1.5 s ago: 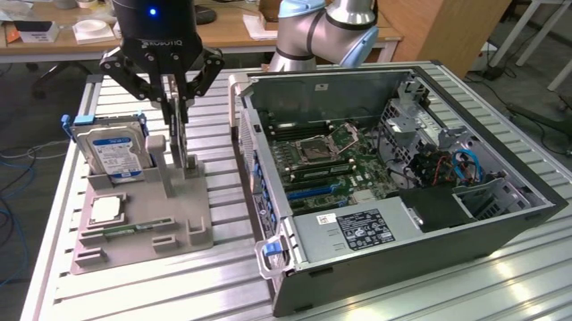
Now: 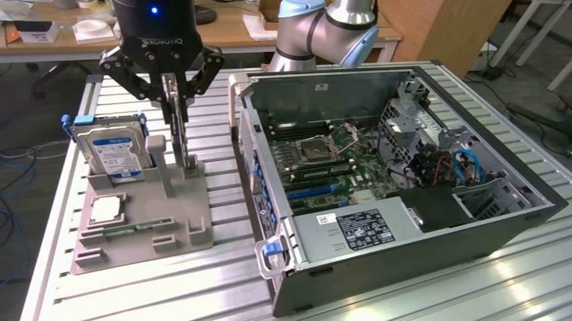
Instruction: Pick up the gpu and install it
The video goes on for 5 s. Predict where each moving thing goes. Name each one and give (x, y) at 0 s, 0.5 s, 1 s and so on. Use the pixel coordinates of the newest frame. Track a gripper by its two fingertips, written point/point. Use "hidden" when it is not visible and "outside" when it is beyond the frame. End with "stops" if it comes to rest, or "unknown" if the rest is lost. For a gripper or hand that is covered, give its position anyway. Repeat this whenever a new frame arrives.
graphics card: (178, 124) (177, 121) (177, 118) (176, 115) (175, 112) (174, 109) (174, 107) (175, 107) (178, 107) (181, 107) (184, 106)
gripper: (183, 120)/(170, 122) (182, 118)/(169, 120) (182, 117)/(169, 118) (182, 115)/(169, 116) (181, 112)/(168, 113) (181, 109)/(167, 110) (180, 108)/(167, 109) (181, 107)/(167, 108) (183, 107)/(170, 108) (186, 107)/(173, 108) (189, 107)/(176, 108)

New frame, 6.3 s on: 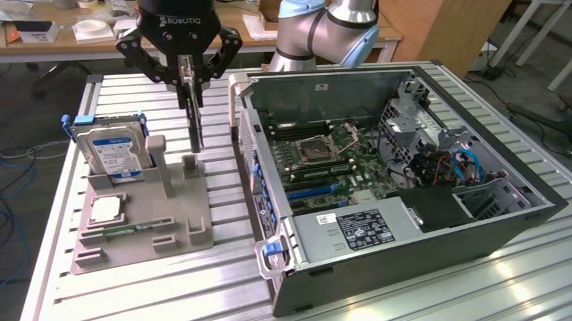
graphics card: (192, 105) (196, 105) (199, 105) (203, 104) (207, 104) (210, 104) (213, 104) (216, 105) (217, 105) stops
gripper: (197, 106)/(184, 107) (200, 106)/(187, 107) (203, 105)/(191, 106) (207, 105)/(194, 106) (210, 105)/(198, 106) (214, 104)/(201, 106) (216, 105)/(204, 106) (218, 105)/(206, 106) (220, 106)/(208, 107) stops

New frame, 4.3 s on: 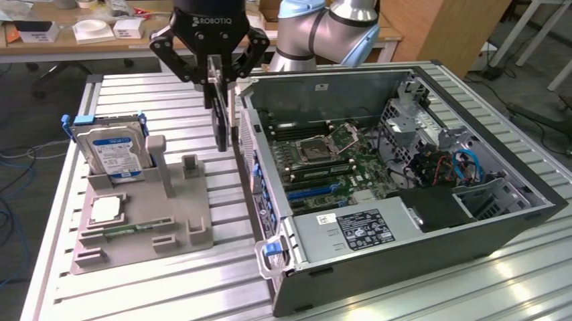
graphics card: (218, 105) (221, 105) (223, 105) (224, 105) (226, 105) (228, 104) (231, 104) (232, 104) (235, 104) (237, 104) (240, 104)
gripper: (221, 106)/(209, 107) (223, 106)/(210, 107) (225, 106)/(213, 107) (227, 105)/(215, 106) (229, 105)/(217, 106) (231, 105)/(218, 106) (232, 105)/(220, 106) (234, 105)/(221, 106) (236, 105)/(224, 106) (238, 104)/(226, 105) (241, 104)/(229, 105)

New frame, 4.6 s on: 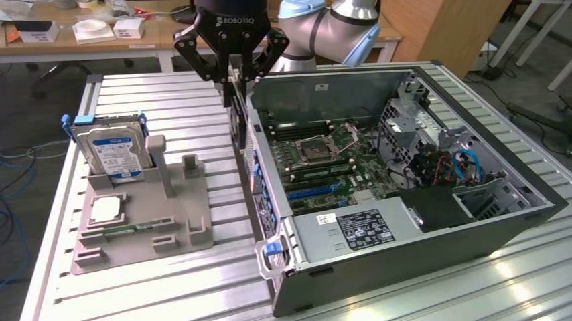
graphics card: (238, 104) (240, 104) (242, 103) (244, 103) (246, 103) (249, 103) (251, 103) (254, 103) (256, 103) (258, 103) (261, 103)
gripper: (239, 104)/(227, 105) (241, 104)/(229, 105) (243, 104)/(231, 105) (244, 104)/(232, 105) (246, 104)/(234, 105) (248, 104)/(237, 104) (250, 103)/(238, 104) (252, 103)/(240, 104) (254, 103)/(243, 104) (257, 103)/(245, 104) (259, 103)/(248, 104)

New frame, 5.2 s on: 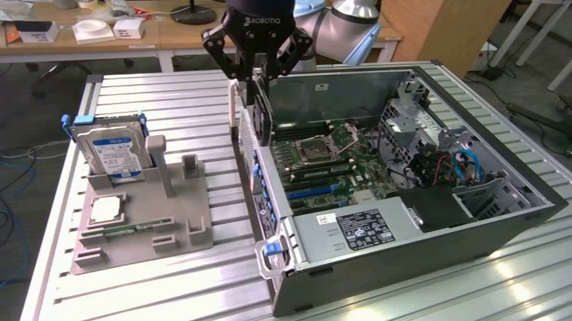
graphics card: (262, 103) (264, 103) (267, 103) (270, 103) (272, 103) (275, 103) (278, 103) (280, 102) (282, 102) stops
gripper: (260, 102)/(249, 103) (262, 102)/(251, 103) (265, 102)/(253, 103) (267, 102)/(256, 103) (270, 102)/(258, 103) (272, 101)/(261, 102) (275, 101)/(263, 102) (277, 101)/(265, 102) (278, 101)/(267, 102) stops

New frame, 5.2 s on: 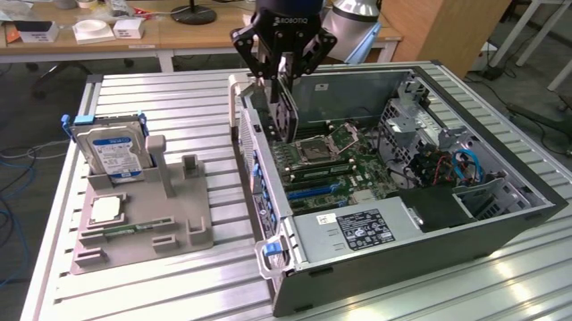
graphics card: (286, 102) (289, 101) (292, 101) (295, 101) (297, 101) (298, 101) (300, 101) (302, 101) (304, 101) stops
gripper: (283, 101)/(272, 101) (285, 100)/(274, 101) (288, 100)/(277, 101) (291, 100)/(280, 101) (292, 100)/(281, 101) (293, 100)/(282, 100) (294, 100)/(284, 100) (296, 99)/(286, 100) (299, 99)/(288, 100) stops

